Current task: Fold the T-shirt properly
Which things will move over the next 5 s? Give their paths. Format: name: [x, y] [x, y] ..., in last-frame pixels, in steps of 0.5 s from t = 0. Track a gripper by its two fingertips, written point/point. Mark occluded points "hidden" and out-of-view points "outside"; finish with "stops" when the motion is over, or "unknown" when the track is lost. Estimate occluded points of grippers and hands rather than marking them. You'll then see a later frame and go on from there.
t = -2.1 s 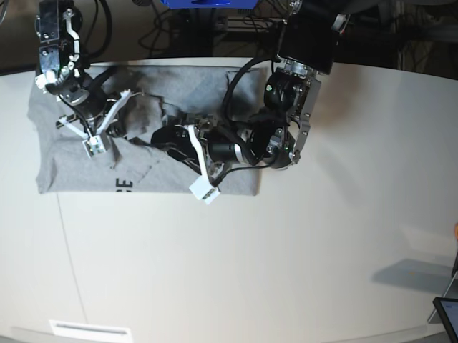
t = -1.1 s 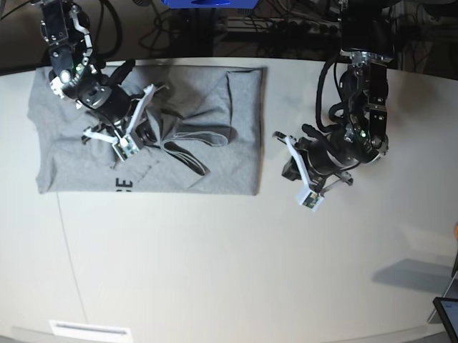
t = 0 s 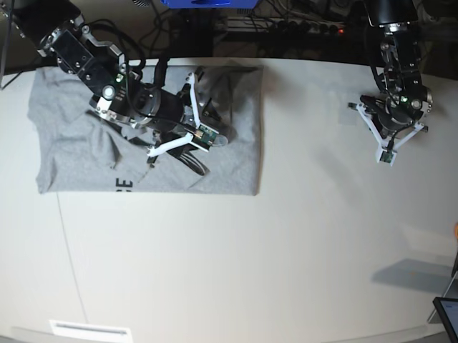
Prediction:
robot's left gripper: [371, 122]/[371, 122] [369, 122]/[369, 122] [369, 122]/[369, 122] [369, 122]/[369, 122] [369, 122]/[369, 122] [369, 122]/[369, 122] [369, 130]/[369, 130] [370, 132]/[370, 132] [369, 134]/[369, 134] stops
robot's right gripper: [216, 125]/[204, 144] [224, 122]/[215, 137] [229, 125]/[220, 140] [222, 129]/[212, 143] [217, 129]/[216, 130] [194, 131]/[193, 132] [181, 126]/[181, 127] [178, 111]/[177, 112] [175, 104]/[175, 105] [172, 105]/[172, 105] [171, 106]/[171, 106]

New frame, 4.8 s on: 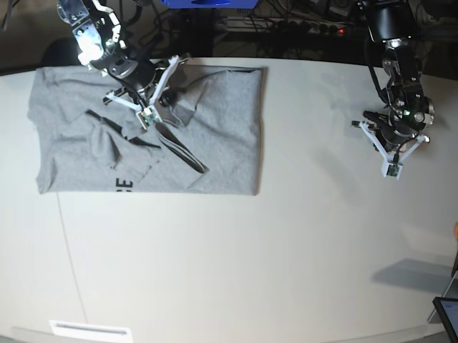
grey T-shirt with black lettering: [147, 130] [147, 130] [147, 130] [147, 130] [146, 129] [145, 129] [144, 128] [142, 127] [139, 126] stops
robot's left gripper: [369, 136]/[369, 136] [368, 140]/[368, 140] [361, 151]/[361, 151] [361, 152]/[361, 152] [361, 153]/[361, 153] [361, 152]/[361, 152] [361, 153]/[360, 152] [360, 157]/[360, 157] [359, 161]/[359, 161] [341, 170]/[340, 170] [336, 170]/[335, 170]
robot's right gripper: [170, 104]/[169, 104] [168, 102]/[167, 102] [150, 102]/[150, 102] [158, 86]/[158, 86] [145, 89]/[144, 89] [146, 84]/[141, 85] [146, 85]/[137, 86] [101, 95]/[91, 94] [126, 77]/[116, 77] [96, 113]/[86, 114] [176, 151]/[166, 156]

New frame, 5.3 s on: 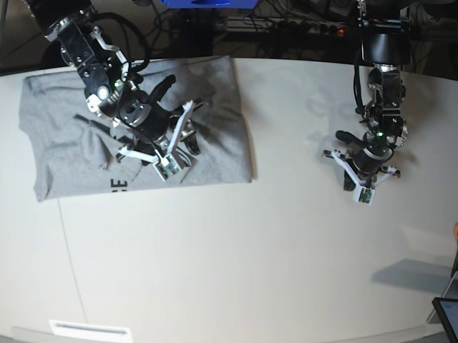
grey T-shirt with black lettering: [138, 126] [138, 126] [138, 126] [138, 126] [138, 126] [138, 127] [138, 127] [138, 128] [137, 128] [135, 130] [133, 133]
robot's right gripper: [193, 152]/[178, 160] [185, 162]/[169, 170] [182, 162]/[167, 170] [175, 170]/[175, 171] [168, 178]/[167, 178] [145, 192]/[144, 192] [131, 196]/[130, 196] [112, 213]/[108, 214] [136, 150]/[128, 153] [139, 131]/[138, 131] [129, 139]/[127, 140]

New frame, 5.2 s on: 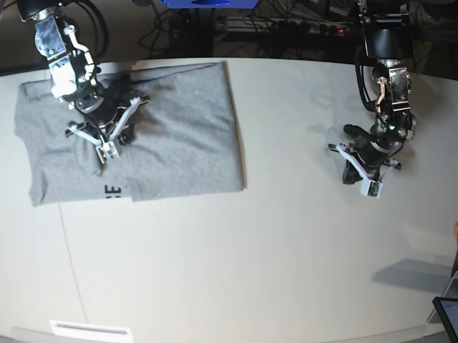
grey T-shirt with black lettering: [132, 134] [132, 134] [132, 134] [132, 134] [135, 135] [152, 138] [168, 141] [182, 143] stops
robot's left gripper: [338, 163]/[338, 163] [316, 152]/[316, 152] [277, 191]/[265, 182] [206, 160]/[196, 145] [225, 143]/[216, 129] [265, 155]/[255, 142] [284, 167]/[274, 154] [355, 159]/[342, 148] [370, 143]/[358, 134] [369, 136]/[357, 126] [368, 136]/[355, 127]
robot's right gripper: [125, 141]/[124, 141] [114, 171]/[112, 171] [87, 167]/[70, 169] [88, 166]/[71, 168] [85, 162]/[76, 163] [59, 152]/[50, 151] [69, 129]/[50, 131] [45, 126]/[30, 125] [61, 133]/[39, 126] [80, 142]/[59, 137] [95, 130]/[71, 129]

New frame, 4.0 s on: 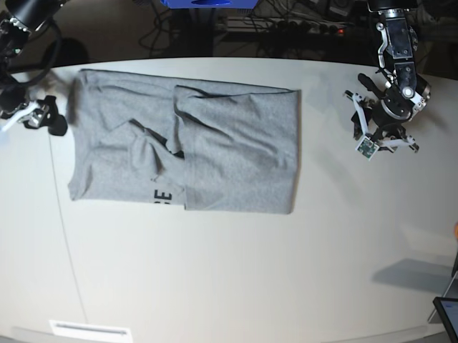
grey T-shirt with black lettering: [182, 143] [182, 143] [182, 143] [184, 143] [188, 143] [185, 144] [189, 145] [198, 144] [206, 145] [217, 145] [226, 144]
robot's left gripper: [370, 143]/[358, 134] [369, 136]/[357, 126] [368, 136]/[355, 127] [368, 135]/[355, 126] [368, 135]/[356, 125] [344, 139]/[332, 129] [309, 146]/[298, 136] [297, 146]/[285, 135] [278, 146]/[268, 134] stops
robot's right gripper: [61, 133]/[39, 126] [80, 142]/[59, 137] [95, 130]/[71, 129] [116, 130]/[91, 134] [115, 130]/[110, 131] [99, 144]/[97, 144] [107, 145]/[105, 145] [130, 148]/[128, 149] [161, 144]/[159, 145] [180, 154]/[179, 155] [216, 150]/[214, 151]

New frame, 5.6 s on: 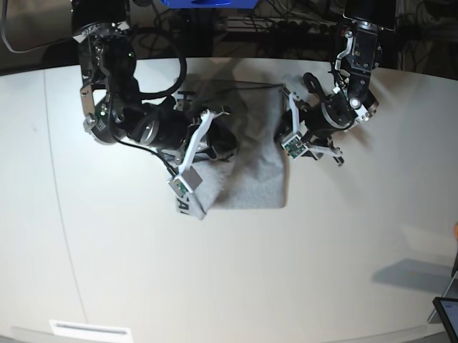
robot's left gripper: [290, 141]/[281, 128] [290, 141]/[281, 128] [290, 141]/[281, 128] [314, 142]/[304, 130] [364, 132]/[353, 121] [370, 126]/[359, 116] stops
robot's right gripper: [230, 145]/[228, 146] [236, 145]/[234, 145] [246, 142]/[235, 146] [265, 143]/[251, 151] [187, 151]/[173, 155] [183, 153]/[169, 156] [192, 144]/[177, 149] [196, 144]/[194, 144] [237, 140]/[235, 141] [243, 151]/[241, 151] [266, 163]/[264, 164]

